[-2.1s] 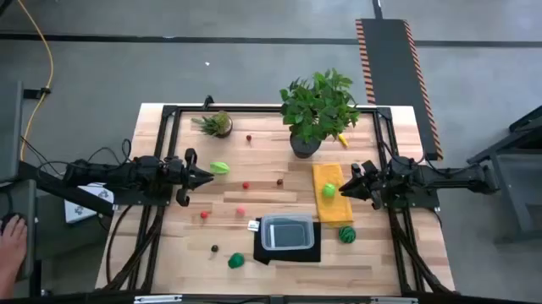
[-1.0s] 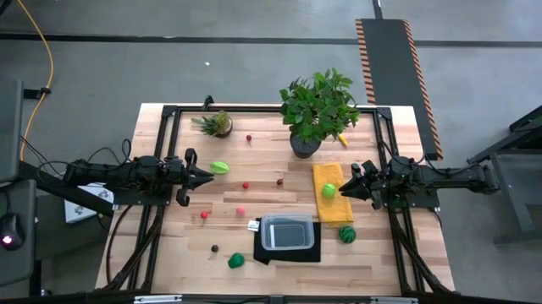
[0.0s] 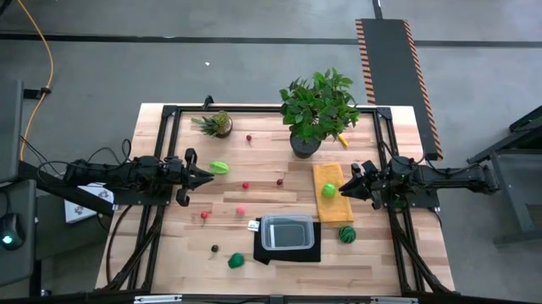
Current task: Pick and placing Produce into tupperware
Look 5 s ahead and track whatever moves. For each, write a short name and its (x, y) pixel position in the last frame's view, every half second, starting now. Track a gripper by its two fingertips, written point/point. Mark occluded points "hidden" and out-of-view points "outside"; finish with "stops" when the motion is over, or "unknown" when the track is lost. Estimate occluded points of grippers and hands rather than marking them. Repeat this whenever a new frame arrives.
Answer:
robot's right gripper: (341, 194)/(339, 191) (341, 194)/(339, 191) (340, 187)/(339, 185) (341, 156)/(340, 157) (373, 122)/(371, 122) (405, 100)/(407, 100) (413, 94)/(418, 92) (404, 109)/(408, 107) (397, 135)/(401, 134) (384, 154)/(388, 153) (379, 150)/(383, 149)

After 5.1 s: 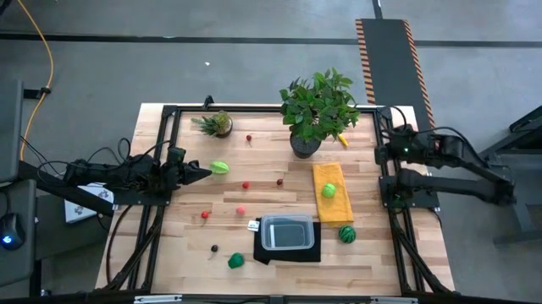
robot's right gripper: (379, 147)/(383, 146) (371, 139)/(375, 138) (366, 131)/(370, 130) (364, 133)/(368, 132) (361, 133)/(364, 133) (351, 134)/(354, 133) (347, 138)/(353, 137) (344, 137)/(350, 136) (342, 141)/(348, 140) (338, 135)/(344, 133) (340, 137)/(346, 135)

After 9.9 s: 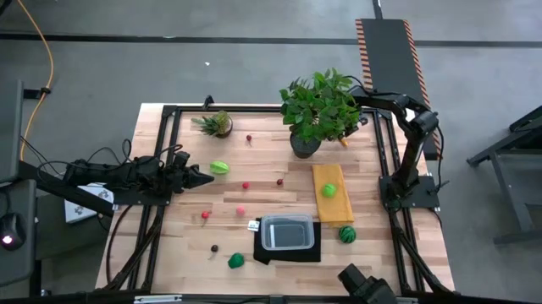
yellow toy banana: (342, 139) (342, 139) (342, 139) (342, 139) (343, 140) (343, 140) (344, 135) (347, 126) (349, 117) (356, 110) (366, 103)
robot's right gripper: (339, 140)/(344, 137) (337, 140)/(343, 137) (337, 139)/(343, 137) (339, 138)/(345, 136) (340, 141)/(346, 138) (340, 141)/(345, 138) (341, 140)/(343, 138) (344, 132)/(347, 130) (345, 116)/(348, 115) (352, 107)/(355, 106) (362, 99)/(365, 99)

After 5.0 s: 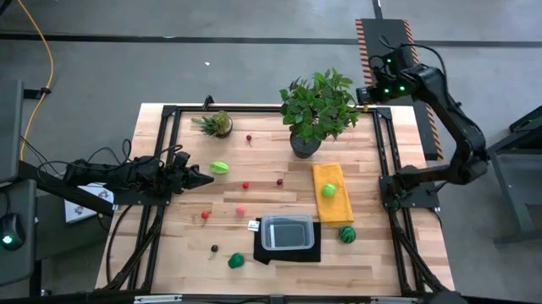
yellow toy banana: (366, 103) (377, 101) (387, 104) (389, 116) (391, 129) (392, 135) (392, 132) (393, 132) (387, 129) (361, 139) (328, 162)
robot's right gripper: (362, 99)/(365, 99) (371, 97)/(374, 97) (385, 100)/(387, 100) (387, 118)/(387, 116) (388, 131)/(387, 129) (390, 132)/(388, 130) (390, 129)/(388, 127) (391, 129)/(389, 126) (389, 125)/(386, 123) (356, 137)/(353, 135) (328, 162)/(325, 159)

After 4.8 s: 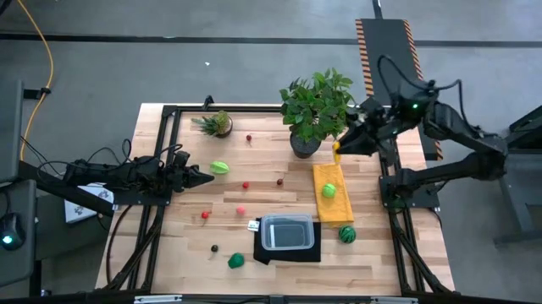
yellow toy banana: (336, 153) (316, 175) (307, 191) (300, 205) (294, 220) (294, 223) stops
robot's right gripper: (336, 153)/(333, 150) (314, 176)/(313, 173) (300, 190)/(300, 187) (291, 207)/(292, 204) (288, 222)/(289, 219) (292, 224)/(293, 220) (288, 230)/(289, 227) (289, 234)/(291, 231) (287, 233)/(289, 227) (286, 210)/(290, 205) (318, 195)/(323, 190)

